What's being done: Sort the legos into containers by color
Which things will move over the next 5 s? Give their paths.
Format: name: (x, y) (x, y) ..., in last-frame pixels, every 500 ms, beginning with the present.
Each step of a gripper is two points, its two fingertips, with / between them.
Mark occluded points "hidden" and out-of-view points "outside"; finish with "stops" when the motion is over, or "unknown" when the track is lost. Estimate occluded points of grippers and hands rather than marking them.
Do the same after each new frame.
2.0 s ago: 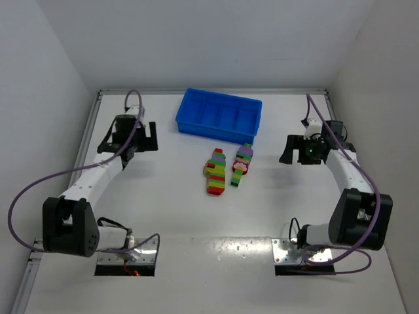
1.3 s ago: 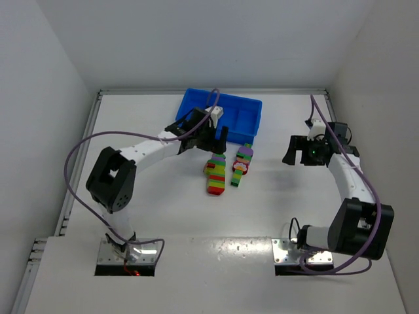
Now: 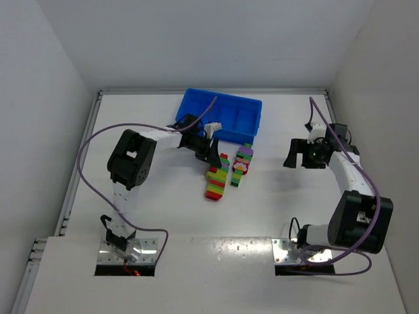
red and green striped lego stack: (216, 186) (212, 186) (218, 193) (223, 191) (224, 192) (225, 193) (219, 188) (213, 183) (210, 176) (211, 166) (211, 161)
red lego brick: (224, 156) (217, 153) (227, 157) (233, 155) (235, 157) (235, 155) (241, 136) (246, 116) (246, 114) (244, 123) hidden
green sloped lego brick: (224, 161) (218, 158) (227, 163) (233, 162) (235, 164) (235, 164) (227, 160) (219, 156) (214, 148) (211, 137) (214, 131)
purple rounded lego brick: (222, 165) (216, 164) (224, 169) (230, 167) (232, 169) (232, 169) (224, 165) (216, 161) (212, 154) (211, 143) (212, 137)
green flat lego brick: (215, 166) (208, 168) (215, 172) (221, 170) (222, 172) (223, 172) (215, 169) (208, 166) (204, 159) (204, 149) (204, 142)
red lego brick: (213, 169) (207, 173) (213, 178) (218, 176) (219, 178) (219, 178) (213, 175) (207, 172) (203, 165) (203, 155) (202, 148)
green and lime lego piece: (224, 170) (218, 171) (226, 177) (231, 176) (233, 177) (234, 178) (226, 173) (219, 169) (215, 161) (214, 151) (215, 144)
robot's left gripper: (216, 165)/(221, 166) (210, 163)/(213, 165) (219, 165)/(221, 168) (226, 163)/(227, 166) (228, 164)/(228, 167) (228, 165)/(228, 167) (223, 171)/(224, 174) (211, 158)/(214, 162) (205, 152)/(208, 155) (205, 141)/(207, 143) (207, 135)/(208, 136)
robot's right gripper: (284, 165)/(304, 165) (261, 163)/(271, 165) (244, 151)/(246, 148) (235, 158)/(237, 154) (232, 156)/(233, 153) (232, 157)/(232, 156) (234, 132)/(235, 130) (244, 102)/(248, 102) (242, 112)/(252, 111) (232, 121)/(238, 119) (220, 148)/(220, 144)

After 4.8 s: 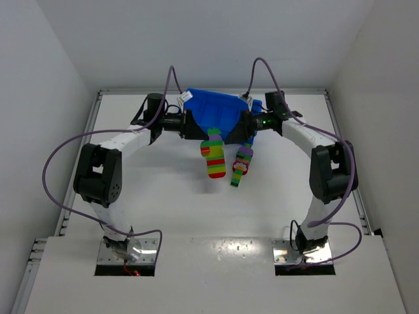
red and green striped lego stack: (215, 162) (203, 160) (204, 159) (202, 156) (200, 154) (201, 156) (205, 163) (206, 166) stops
green sloped lego brick: (214, 132) (213, 130) (212, 129) (208, 125) (205, 122) (204, 124) (205, 131) (205, 134) (205, 136) (207, 134) (209, 133)
purple rounded lego brick: (213, 137) (210, 135) (208, 134) (206, 131) (203, 128) (202, 130) (204, 136) (204, 140) stops
green flat lego brick: (206, 144) (200, 139) (200, 138) (197, 135) (194, 133) (194, 136) (196, 143) (197, 146) stops
red lego brick: (205, 150) (198, 145) (198, 145) (195, 142) (192, 139) (192, 142) (195, 149) (195, 153) stops
green and lime lego piece: (217, 145) (211, 143) (210, 142) (208, 139) (205, 136) (206, 138) (208, 145) (208, 148) stops
robot's left gripper: (207, 136)/(209, 137) (205, 132)/(206, 132) (204, 131)/(205, 131) (202, 127)/(203, 127) (195, 124)/(196, 124) (194, 124)/(195, 124) (195, 115)/(197, 115) (207, 126)/(209, 127) (208, 129)/(209, 131) (211, 137)/(210, 138) (212, 137)/(211, 138)
robot's right gripper: (225, 142)/(226, 139) (216, 149)/(216, 146) (214, 139)/(217, 137) (202, 139)/(202, 138) (203, 141)/(203, 141) (202, 142)/(202, 142) (207, 153)/(207, 152) stops

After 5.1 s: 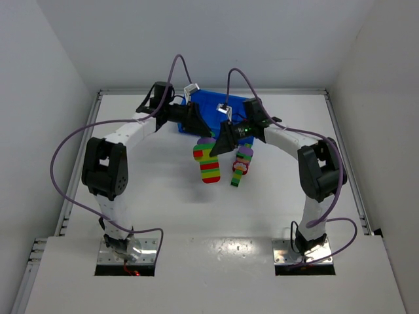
red and green striped lego stack: (209, 167) (209, 167) (221, 174) (243, 157) (243, 156) (238, 158) (232, 155) (229, 154) (228, 159) (230, 158) (238, 144)
green sloped lego brick: (209, 133) (209, 134) (207, 114) (224, 118) (223, 124) (223, 124) hidden hidden hidden (223, 124) (223, 124)
purple rounded lego brick: (206, 141) (206, 142) (217, 149) (245, 132) (244, 131) (237, 133) (231, 129) (229, 128) (216, 111) (205, 101) (205, 106)
green flat lego brick: (199, 148) (200, 149) (210, 157) (237, 138) (236, 136) (229, 140) (223, 136) (221, 135) (220, 140) (223, 140) (233, 125)
red lego brick: (198, 154) (198, 155) (209, 163) (234, 143) (234, 142) (227, 146) (221, 142) (219, 141) (218, 146) (221, 145) (231, 131)
green and lime lego piece: (211, 148) (211, 149) (221, 157) (248, 140) (247, 138) (241, 141) (235, 138) (233, 137) (232, 142) (234, 141) (244, 128)
robot's left gripper: (213, 134)/(211, 135) (212, 134)/(211, 134) (210, 112)/(211, 112) (231, 114)/(235, 115) (227, 113)/(236, 114) (233, 115)/(233, 117) (232, 126)/(230, 127) (231, 127)/(230, 127) (213, 86)/(215, 87) (202, 98)/(207, 99) (200, 108)/(206, 108)
robot's right gripper: (210, 154)/(209, 153) (210, 156)/(210, 154) (220, 164)/(220, 162) (248, 145)/(251, 144) (246, 144)/(248, 144) (239, 148)/(241, 147) (233, 144)/(234, 143) (231, 144)/(232, 142) (228, 153)/(229, 151) (231, 150)/(233, 149) (242, 134)/(244, 134)

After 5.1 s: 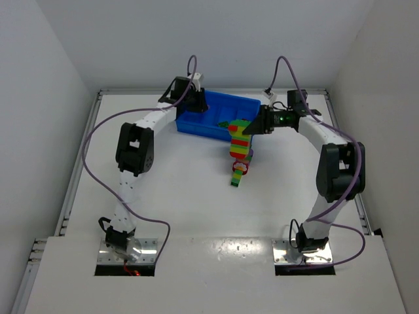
blue divided tray: (218, 116) (225, 119) (231, 123) (234, 125) stops
red and green striped lego stack: (240, 142) (239, 142) (238, 144) (237, 148) (237, 147) (238, 152) (245, 167) (247, 174) (245, 177) stops
green sloped lego brick: (223, 124) hidden hidden hidden hidden (240, 133) stops
purple rounded lego brick: (205, 107) (212, 113) (219, 118) (222, 120) hidden (222, 120) stops
green flat lego brick: (235, 123) (235, 123) (233, 126) (229, 129) (231, 126) (236, 118) (248, 103) (234, 115) (221, 109) stops
red lego brick: (232, 128) (232, 129) (230, 131) (227, 135) (229, 132) (232, 124) (245, 111) (233, 121) (221, 118) stops
green and lime lego piece: (246, 126) (245, 126) (244, 128) (240, 131) (240, 131) (242, 136) (249, 151) (249, 158) (243, 161) stops
robot's left gripper: (201, 107)/(207, 108) (201, 104)/(213, 106) (225, 105)/(229, 108) (236, 118)/(234, 121) (234, 126)/(233, 127) (238, 111)/(238, 113) (246, 101)/(248, 103) (230, 115)/(233, 116) (215, 111)/(219, 110) stops
robot's right gripper: (243, 132)/(245, 132) (243, 132)/(245, 132) (241, 136)/(243, 136) (239, 139)/(241, 137) (239, 136)/(240, 135) (239, 145)/(241, 143) (247, 158)/(250, 156) (250, 167)/(253, 165) (236, 152)/(247, 146) (222, 136)/(235, 127) (216, 126)/(231, 117)

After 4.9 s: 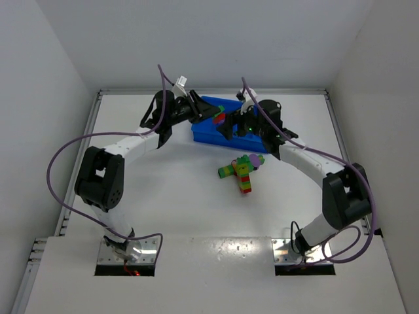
green flat lego brick: (219, 110) (220, 111) (220, 103) (241, 94) (244, 108) (247, 109) (249, 122) stops
red lego brick: (219, 118) (220, 119) (223, 126) (260, 126) (260, 118) (263, 115) (264, 121) stops
robot's left gripper: (216, 112)/(219, 109) (217, 114)/(220, 111) (217, 104)/(221, 101) (236, 91)/(241, 91) (240, 109)/(246, 110) (244, 109)/(249, 110) (242, 110)/(253, 112) (241, 114)/(248, 120) (232, 138)/(230, 150) (220, 130)/(225, 142) (215, 119)/(222, 130)
robot's right gripper: (217, 128)/(232, 119) (217, 122)/(223, 118) (221, 129)/(226, 125) (262, 126)/(268, 126) (260, 117)/(267, 118) (264, 111)/(270, 113) (260, 112)/(271, 115) (258, 104)/(271, 103) (260, 164)/(269, 157) (246, 183)/(257, 179) (243, 181)/(258, 176)

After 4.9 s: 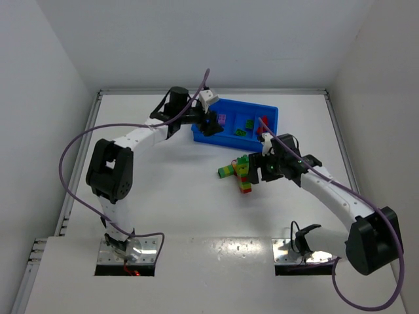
red and green striped lego stack: (244, 177) (244, 177) (245, 177) (238, 178) (228, 184) (225, 175) (227, 177) (230, 184) (233, 190) stops
green and lime lego piece: (244, 162) hidden hidden (235, 164) (226, 168) (224, 158) (222, 149) (220, 139) (218, 132) stops
robot's left gripper: (216, 118)/(223, 129) (210, 118)/(218, 128) (203, 115)/(211, 124) (208, 134)/(212, 140) (228, 143)/(224, 154) (225, 149)/(222, 158) (224, 151)/(223, 155) (219, 126)/(218, 130) (219, 129)/(219, 132) stops
robot's right gripper: (247, 179)/(262, 176) (239, 184)/(254, 178) (239, 182)/(251, 177) (239, 182)/(244, 177) (230, 189)/(232, 184) (227, 177)/(229, 173) (227, 174)/(229, 170) (236, 190)/(238, 186) (228, 173)/(235, 166) (216, 139)/(223, 134) (218, 137)/(221, 134)

